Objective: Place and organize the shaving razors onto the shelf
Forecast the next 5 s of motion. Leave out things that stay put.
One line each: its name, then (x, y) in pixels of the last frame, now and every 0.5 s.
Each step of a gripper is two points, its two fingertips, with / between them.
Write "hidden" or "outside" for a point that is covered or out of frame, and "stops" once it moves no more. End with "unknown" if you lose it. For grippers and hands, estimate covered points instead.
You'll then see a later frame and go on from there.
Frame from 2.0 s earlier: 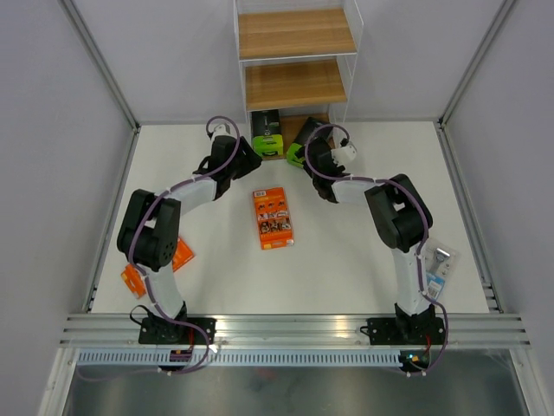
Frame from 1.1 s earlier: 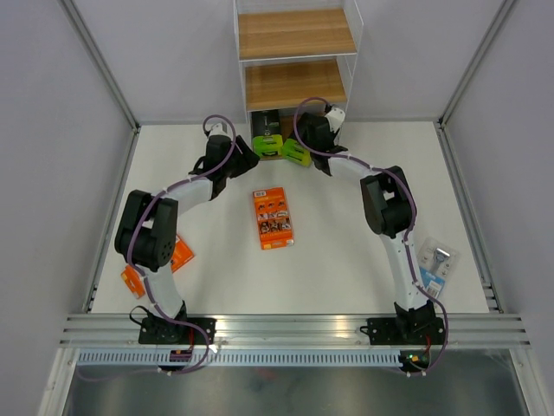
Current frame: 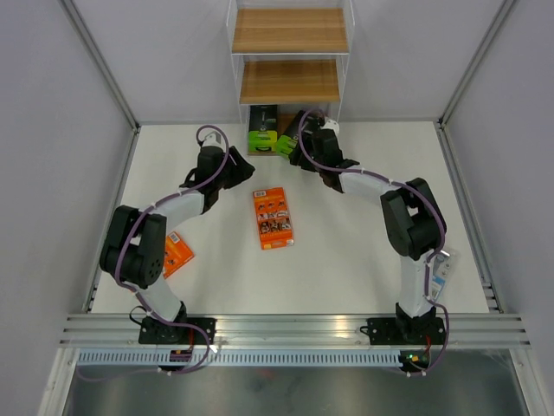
robot's left gripper: (240, 174)/(253, 168) (235, 175)/(248, 168) (226, 174)/(239, 166) (222, 174)/(235, 166) (221, 176)/(234, 168) (221, 178)/(234, 170) (221, 177)/(233, 169) stops
robot's right gripper: (290, 156)/(305, 160) (284, 158)/(295, 170) (292, 157)/(296, 166) (292, 149)/(293, 155) (300, 162)/(300, 162) (317, 157)/(320, 163) (291, 147)/(293, 154) (292, 148)/(294, 156) (291, 148)/(294, 156) (292, 153)/(295, 162) (292, 146)/(293, 149)

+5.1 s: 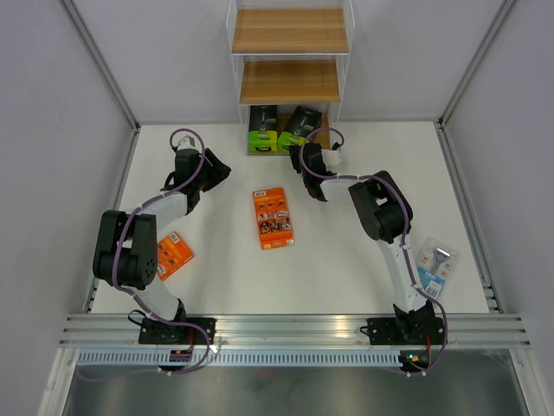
robot's right gripper: (292, 146)/(293, 149) (297, 158)/(297, 158) (309, 156)/(309, 156) (296, 148)/(298, 152) (287, 123)/(293, 130) (293, 130)/(301, 136) (304, 134)/(313, 138) (309, 136)/(319, 140) (309, 137)/(321, 140) (301, 159)/(314, 160) (305, 156)/(317, 157)

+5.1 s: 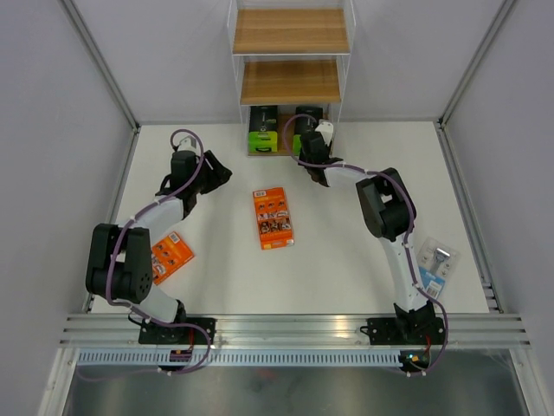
orange razor box: (273, 218) (273, 218) (273, 218) (273, 218) (273, 217) (276, 214) (276, 214) (276, 214) (275, 212) (275, 209) (293, 191)
robot's left gripper: (217, 179)/(230, 172) (218, 179)/(231, 172) (219, 194)/(235, 187) (244, 240)/(259, 232) (258, 246)/(269, 237) (268, 240)/(278, 232) (269, 240)/(278, 232) (269, 240)/(279, 233) (269, 239)/(279, 232) (262, 235)/(275, 228) (230, 222)/(246, 212)
robot's right gripper: (307, 155)/(319, 157) (310, 151)/(322, 153) (299, 171)/(321, 173) (308, 217)/(327, 220) (306, 226)/(324, 230) (293, 231)/(310, 235) (291, 232)/(304, 235) (290, 233)/(300, 235) (294, 235)/(296, 236) (296, 227)/(296, 227) (317, 200)/(317, 200)

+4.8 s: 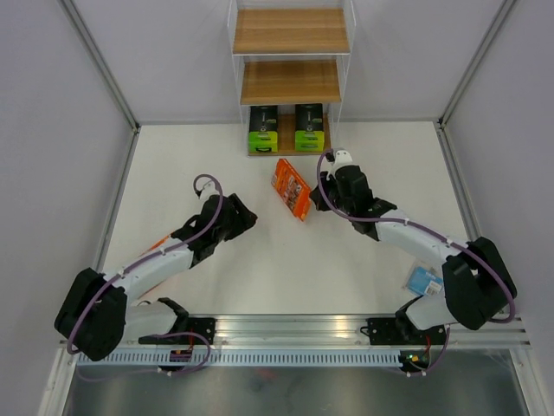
orange razor box: (292, 189) (294, 195) (282, 208) (281, 205) (281, 200) (284, 185) (288, 162) (286, 149) (277, 122) (274, 97) (277, 82)
robot's left gripper: (240, 224)/(255, 216) (243, 208)/(260, 197) (265, 204)/(283, 194) (264, 211)/(278, 200) (274, 202)/(279, 199) (276, 184)/(280, 181) (278, 156)/(281, 154) (276, 147)/(278, 145) (257, 131)/(264, 123) (233, 126)/(243, 116) (215, 124)/(227, 116)
robot's right gripper: (311, 195)/(311, 195) (308, 216)/(308, 216) (297, 224)/(297, 224) (285, 235)/(285, 235) (280, 234)/(295, 231) (302, 208)/(321, 213) (291, 177)/(307, 178) (290, 173)/(295, 174) (280, 152)/(284, 153) (276, 112)/(279, 115) (274, 99)/(277, 102)

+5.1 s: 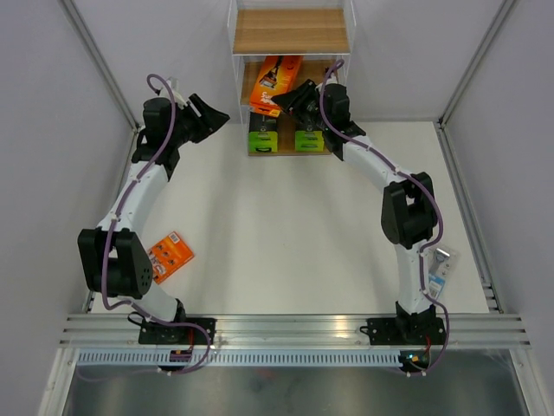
orange razor box: (277, 81) (274, 77) (270, 79) (270, 78) (276, 78) (269, 79) (262, 82) (260, 79) (259, 76) stops
robot's left gripper: (216, 124)/(228, 117) (239, 125)/(249, 118) (249, 119)/(256, 110) (256, 110)/(259, 106) (259, 102)/(259, 102) (259, 100)/(259, 100) (260, 103)/(260, 103) (257, 95)/(257, 95) (258, 101)/(264, 87) (254, 128)/(267, 112) (175, 223)/(191, 197)
robot's right gripper: (274, 99)/(278, 103) (270, 96)/(274, 100) (268, 98)/(271, 101) (267, 99)/(270, 103) (264, 96)/(272, 104) (272, 110)/(286, 120) (318, 117)/(338, 126) (326, 127)/(348, 136) (324, 128)/(346, 138) (321, 149)/(343, 158) (305, 190)/(327, 196)

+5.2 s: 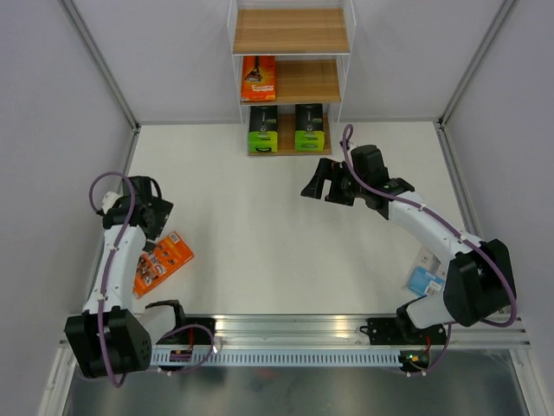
orange razor box: (158, 264) (158, 264) (158, 264) (162, 255) (183, 243) (231, 225) (277, 236) (305, 245) stops
robot's left gripper: (154, 242)/(166, 215) (129, 283)/(130, 254) (130, 280)/(129, 251) (132, 281)/(133, 255) (149, 243)/(154, 230) (204, 218)/(212, 210) (250, 224)/(260, 217) (276, 237)/(288, 229) (258, 244)/(271, 238) (264, 238)/(275, 236) (268, 240)/(278, 241)
robot's right gripper: (303, 193)/(325, 198) (302, 199)/(325, 205) (302, 197)/(324, 203) (301, 196)/(323, 201) (301, 196)/(323, 202) (310, 200)/(333, 207) (315, 213)/(338, 221) (322, 234)/(345, 242) stops

